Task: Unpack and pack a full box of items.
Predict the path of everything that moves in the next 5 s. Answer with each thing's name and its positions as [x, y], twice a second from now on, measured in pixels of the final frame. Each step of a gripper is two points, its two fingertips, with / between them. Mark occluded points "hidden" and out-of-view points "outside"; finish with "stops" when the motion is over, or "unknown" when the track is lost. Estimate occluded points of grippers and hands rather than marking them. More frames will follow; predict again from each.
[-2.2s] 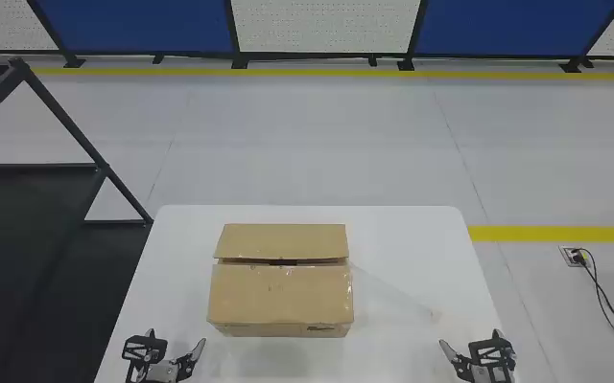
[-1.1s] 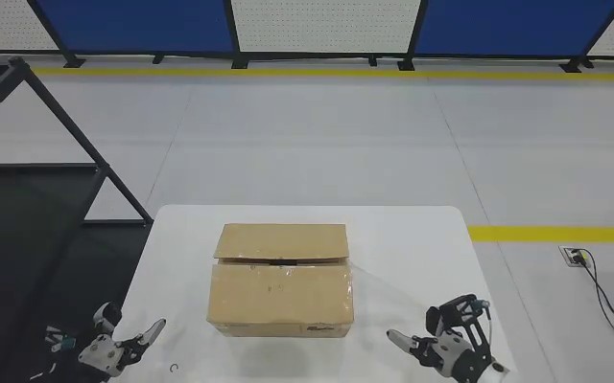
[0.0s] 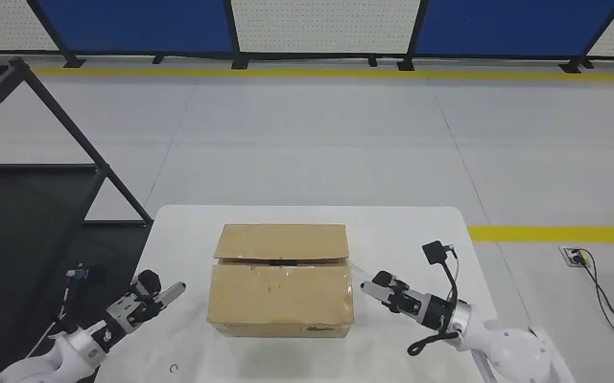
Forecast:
robot's left gripper: [153, 275]/[184, 286] [165, 273]/[192, 280] [168, 276]/[191, 280] [166, 276]/[177, 275] [165, 277]/[179, 276] [165, 277]/[179, 276] [165, 277]/[179, 276] [165, 277]/[179, 276] [185, 286]/[198, 284] [205, 297]/[216, 299] [193, 293]/[196, 293]
robot's right gripper: [362, 286]/[375, 281] [351, 275]/[367, 273] [338, 285]/[349, 274] [362, 316]/[350, 292] [358, 369]/[342, 325] outside/[336, 342] [321, 378]/[330, 337] outside/[332, 351] outside/[330, 351] outside/[335, 351] outside/[336, 350]

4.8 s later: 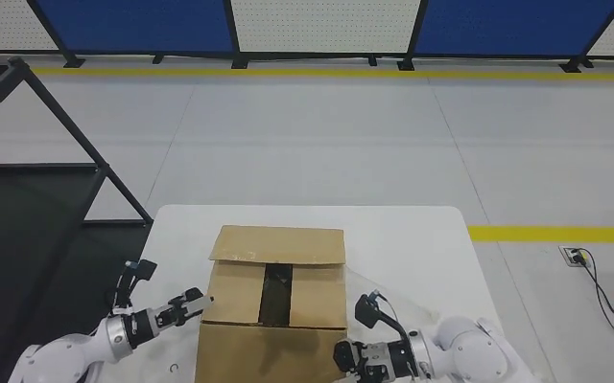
robot's left gripper: [202, 297]/[211, 299] [177, 290]/[173, 289] [170, 289]/[160, 289] [162, 278]/[143, 276] [163, 279]/[145, 273] [161, 280]/[140, 273] [161, 280]/[140, 273] [161, 282]/[140, 274] [163, 284]/[145, 274] [164, 285]/[149, 273] [158, 281]/[140, 269]
robot's right gripper: outside/[337, 353] [333, 368]/[335, 327] [331, 301]/[336, 292] [337, 254]/[345, 275] [337, 224]/[336, 250] [321, 186]/[329, 211] [315, 182]/[327, 206] [314, 176]/[331, 204] [309, 184]/[330, 212] [308, 178]/[327, 207] [277, 203]/[297, 226]

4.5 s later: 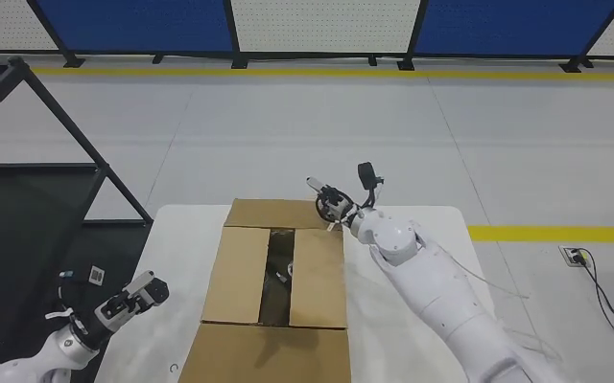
robot's left gripper: [164, 285]/[149, 273] [158, 281]/[140, 269] [155, 281]/[138, 271] [172, 291]/[164, 281] [198, 303]/[195, 297] [206, 315]/[201, 315] [176, 296]/[160, 292] [142, 285]/[105, 281] [137, 281]/[98, 274] [126, 286]/[74, 280] [138, 304]/[77, 297]
robot's right gripper: [308, 178]/[327, 207] [277, 203]/[297, 226] [268, 231]/[296, 253] [247, 252]/[281, 272] [236, 259]/[275, 278] [230, 259]/[266, 276] [203, 263]/[242, 272] [168, 253]/[203, 267] [171, 253]/[201, 269] [154, 268]/[185, 288] [146, 275]/[181, 295]

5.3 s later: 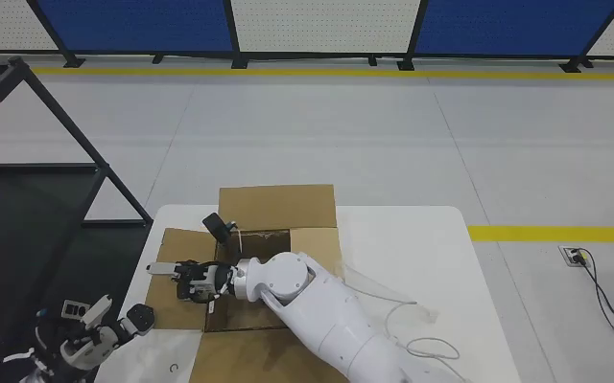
robot's left gripper: [151, 311]/[104, 298] [164, 305]/[134, 288] [176, 309]/[154, 288] [190, 308]/[172, 285] [180, 290]/[156, 274] [204, 274]/[186, 258] [267, 289]/[278, 278] [273, 294]/[292, 285] [290, 290]/[312, 282] [304, 274]/[325, 268] [335, 264]/[358, 253]
robot's right gripper: [150, 266]/[183, 286] [162, 233]/[190, 242] [209, 226]/[232, 229] [252, 236]/[274, 235] [271, 241]/[285, 243] [309, 254]/[310, 254] [341, 268]/[335, 266] [338, 267]/[333, 267] [345, 289]/[341, 286] [348, 325]/[342, 305] [340, 353]/[341, 320]

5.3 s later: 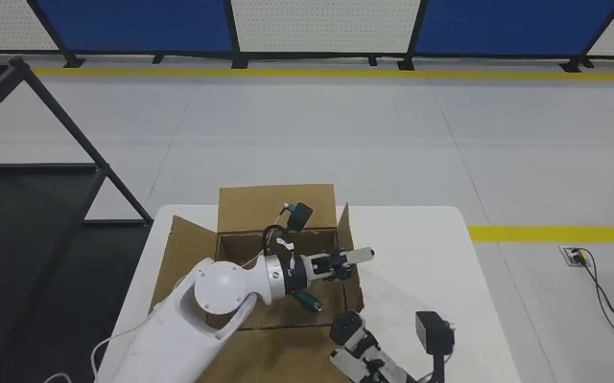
robot's left gripper: [347, 263]/[373, 252] [350, 255]/[376, 241] [331, 254]/[345, 239] [267, 261]/[261, 255] [204, 270]/[183, 263] [183, 278]/[157, 267] [176, 279]/[147, 267] [165, 281]/[121, 277] [163, 284]/[119, 281] [130, 276]/[70, 275] [109, 279]/[33, 281]
robot's right gripper: [334, 358]/[338, 317] [338, 310]/[354, 299] [357, 277]/[372, 285] [357, 269]/[375, 286] [348, 267]/[371, 287] [346, 266]/[369, 289] [335, 265]/[358, 280] [245, 276]/[291, 274] [245, 276]/[291, 274] [230, 295]/[285, 267] [229, 295]/[280, 263]

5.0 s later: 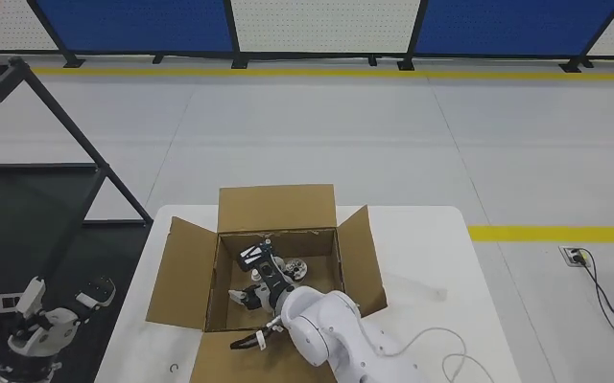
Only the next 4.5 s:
small white bottle: [259, 283] [259, 283] [258, 283] [264, 277] [284, 265] [296, 257] [370, 241] [458, 266] [480, 308] [470, 314]
robot's right gripper: [229, 295]/[280, 263] [235, 292]/[284, 261] [240, 285]/[277, 261] [244, 270]/[254, 264] [269, 256]/[282, 250] [278, 257]/[291, 251] [375, 220]/[390, 218] [475, 256]/[490, 258] [489, 306]/[502, 309] [472, 301]/[483, 305]

